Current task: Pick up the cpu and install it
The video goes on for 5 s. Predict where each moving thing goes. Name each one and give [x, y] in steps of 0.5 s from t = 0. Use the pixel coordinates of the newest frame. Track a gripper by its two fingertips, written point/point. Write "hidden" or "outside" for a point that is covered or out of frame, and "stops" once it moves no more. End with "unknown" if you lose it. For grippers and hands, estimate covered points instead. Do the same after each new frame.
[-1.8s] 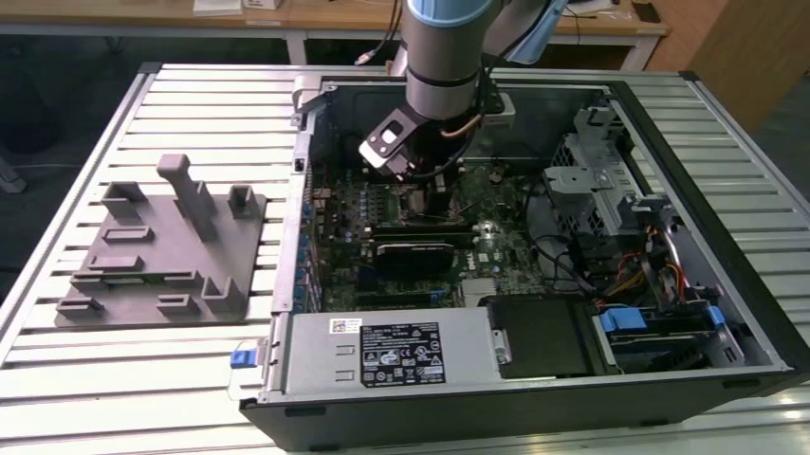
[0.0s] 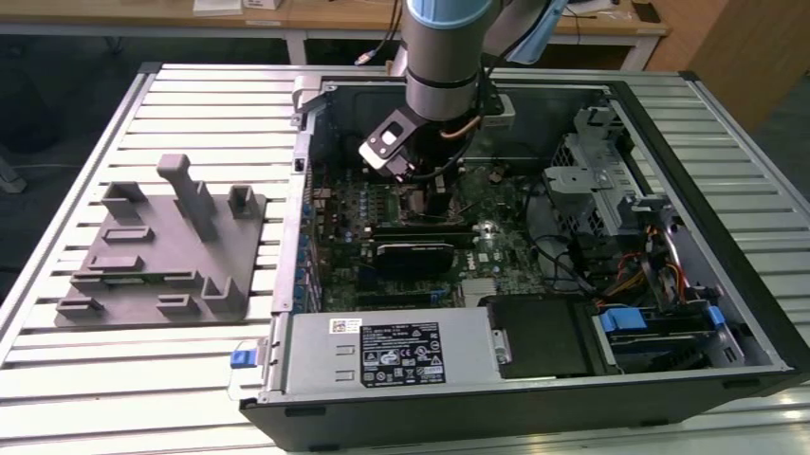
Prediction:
gripper: [429, 223]/[425, 200] [430, 225]/[425, 198] [430, 224]/[425, 197] [430, 220]/[426, 193] [431, 219]/[426, 192] [429, 216]/[426, 197] [429, 211]/[427, 203] stops

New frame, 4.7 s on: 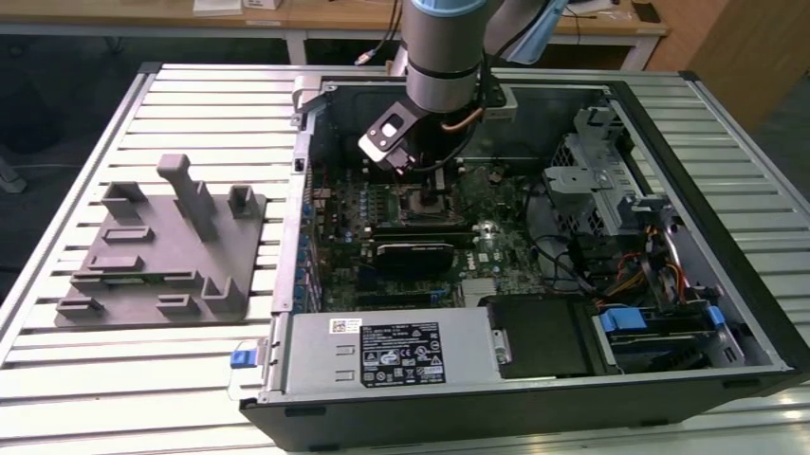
gripper: [428, 208]/[428, 208] [428, 209]/[427, 208] [427, 209]/[427, 208] [427, 209]/[427, 209] [427, 210]/[427, 209] [427, 209]/[427, 209] [428, 207]/[428, 206] [429, 202]/[429, 201] [430, 195]/[430, 195] [430, 190]/[430, 189] [431, 186]/[431, 186]

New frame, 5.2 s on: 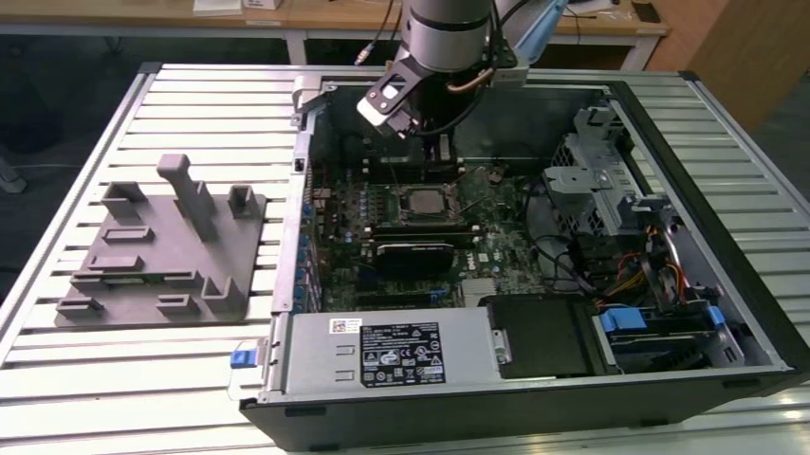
gripper: [431, 186]/[431, 186] [431, 185]/[431, 185] [431, 184]/[431, 184] [432, 183]/[432, 182] [432, 181]/[432, 181] [432, 181]/[432, 181] [434, 181]/[434, 181] [437, 181]/[437, 180] [441, 181]/[441, 180] [445, 181]/[445, 180] [448, 181]/[448, 180]

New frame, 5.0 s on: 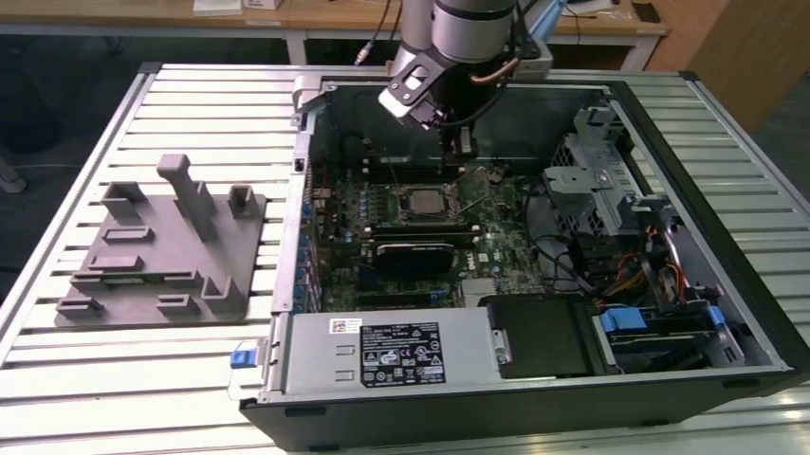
gripper: [448, 181]/[448, 180] [452, 180]/[452, 180] [459, 180]/[459, 180] [469, 180]/[469, 180] [479, 180]/[479, 180] [489, 180]/[488, 179] [498, 179]/[497, 179] [505, 179]/[505, 179] [506, 181]/[506, 181] [504, 186]/[504, 185] [503, 190]/[502, 189]

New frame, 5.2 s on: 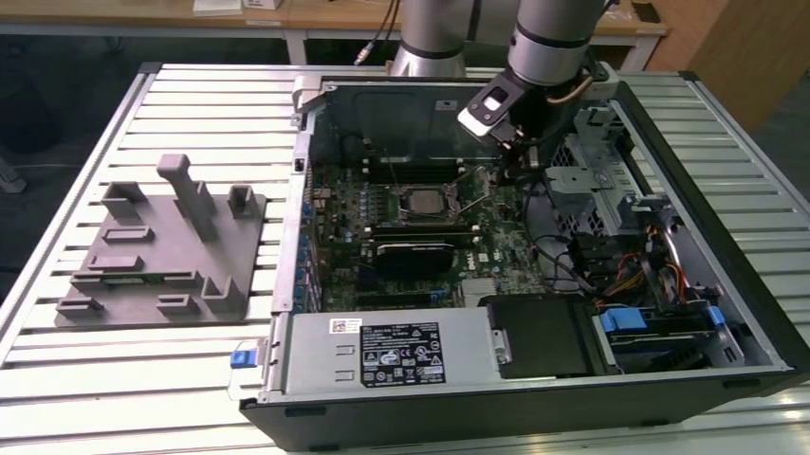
metal CPU socket cover frame: [471, 188] [471, 188] [471, 188] [471, 188] [469, 188] [466, 187] [461, 186] [457, 185] [451, 185] [439, 189] [430, 197]
gripper: [502, 191]/[502, 191] [502, 191]/[502, 191] [501, 191]/[501, 191] [497, 192]/[497, 191] [492, 192]/[492, 191] [486, 192]/[486, 191] [479, 191]/[479, 191] [470, 191]/[470, 191] [462, 191]/[462, 191] [457, 191]/[457, 190] [451, 191]/[451, 191]

